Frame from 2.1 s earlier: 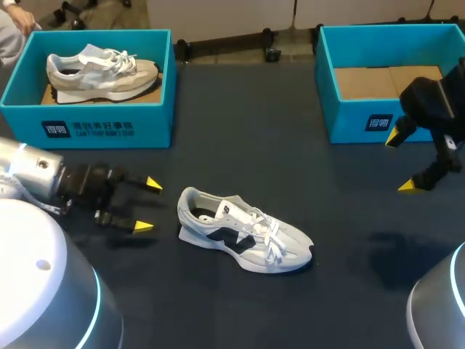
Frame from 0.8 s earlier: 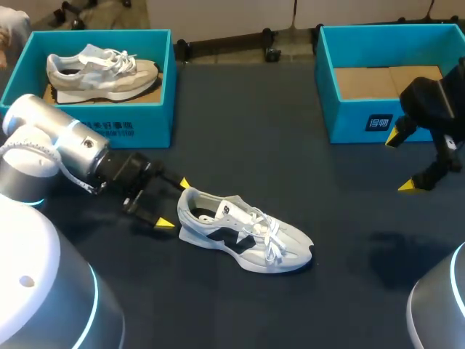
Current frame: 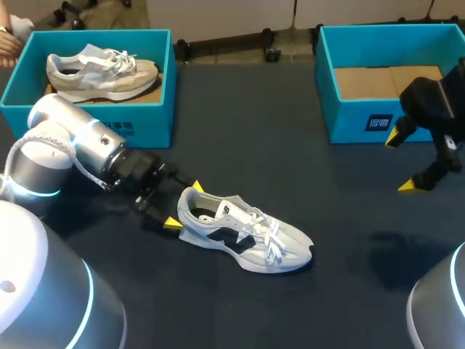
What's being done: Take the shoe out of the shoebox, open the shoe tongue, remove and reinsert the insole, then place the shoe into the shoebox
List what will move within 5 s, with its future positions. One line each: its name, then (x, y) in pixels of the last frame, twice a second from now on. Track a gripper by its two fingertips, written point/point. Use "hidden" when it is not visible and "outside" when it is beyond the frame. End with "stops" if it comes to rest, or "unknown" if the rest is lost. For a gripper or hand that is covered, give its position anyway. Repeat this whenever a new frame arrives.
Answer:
white sneaker with black logo: (244, 233) (244, 233) (244, 233) (244, 227) (242, 223) (240, 219) stops
black insole: (243, 236) (243, 236) (243, 236) (243, 230) (242, 226) (240, 222) stops
robot's left gripper: (203, 198)/(183, 226) (208, 203)/(187, 231) (211, 205)/(193, 233) (209, 204)/(195, 228) (201, 199)/(193, 225) (198, 204)/(194, 231) (196, 209)/(195, 236) stops
robot's right gripper: (404, 190)/(392, 149) (404, 190)/(392, 149) (404, 190)/(392, 149) (404, 190)/(392, 149) (404, 190)/(392, 149) (404, 190)/(392, 149) (404, 190)/(392, 149) (404, 190)/(392, 149) (402, 187)/(392, 146) (347, 171)/(362, 137) (293, 181)/(323, 154)

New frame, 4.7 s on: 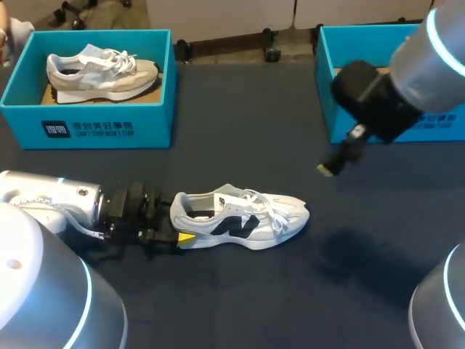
robot's right gripper: (322, 172)/(347, 142) (278, 184)/(311, 160) (258, 189)/(288, 164) (246, 190)/(283, 172) (227, 192)/(269, 186) (214, 193)/(255, 187) (216, 192)/(258, 192) (206, 202)/(247, 200) (205, 212)/(244, 208) (214, 211)/(251, 203) (216, 214)/(250, 202)

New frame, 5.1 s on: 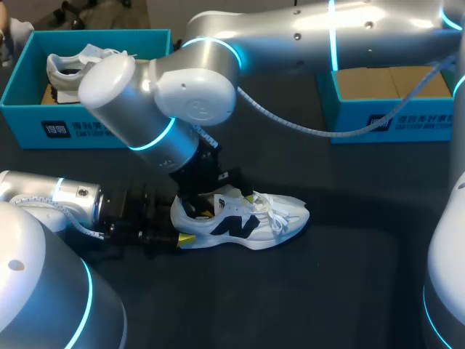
robot's right gripper: (217, 214)/(250, 202) (227, 214)/(259, 199) (232, 207)/(264, 192) (244, 198)/(254, 194) (258, 196)/(260, 196) (276, 197)/(277, 197) (282, 204)/(297, 201) (285, 205)/(303, 203) (278, 192)/(300, 188) (260, 169)/(282, 165) (234, 165)/(237, 164)

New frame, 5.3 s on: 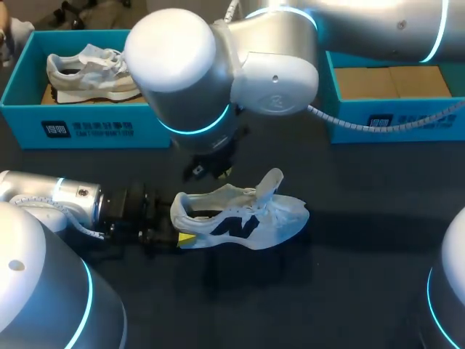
robot's right gripper: (223, 175)/(223, 175) (216, 192)/(216, 192) (218, 203)/(218, 203) (219, 203)/(219, 203) (220, 210)/(220, 210) (217, 213)/(217, 213) (221, 213)/(221, 213) (220, 219)/(221, 208) (221, 225)/(221, 213) (223, 224)/(223, 221) (224, 225)/(224, 224)

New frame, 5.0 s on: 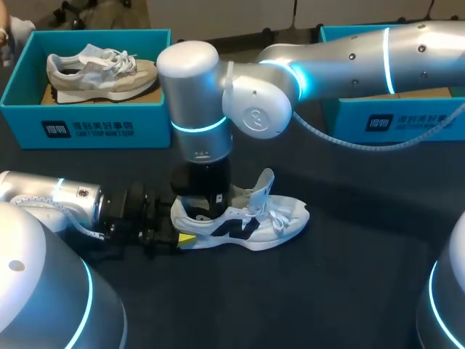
black insole: (240, 221) (240, 221) (240, 220) (242, 218) (242, 215) (234, 213) (226, 212) (223, 211) stops
robot's right gripper: (224, 225)/(224, 224) (226, 226)/(226, 225) (227, 219)/(227, 219) (231, 209)/(231, 209) (234, 202)/(234, 202) (223, 197)/(223, 197) (211, 196)/(211, 196) (207, 193)/(205, 191) (208, 192)/(205, 184) (205, 190)/(203, 182) (204, 199)/(201, 192)

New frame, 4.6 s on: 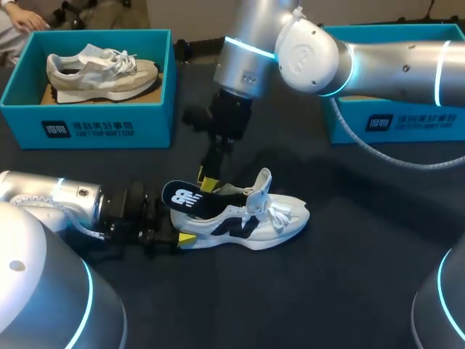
black insole: (222, 209) (222, 209) (222, 209) (222, 209) (209, 195) (202, 171) (201, 149) (203, 128) (206, 107) (210, 77) (214, 61)
robot's right gripper: (205, 192)/(203, 185) (204, 201)/(201, 194) (203, 207)/(201, 201) (199, 204)/(198, 203) (189, 186)/(189, 185) (177, 158)/(177, 157) (173, 127)/(173, 126) (180, 120)/(180, 119) (182, 104)/(182, 103) (191, 51)/(191, 50) (200, 31)/(200, 30)

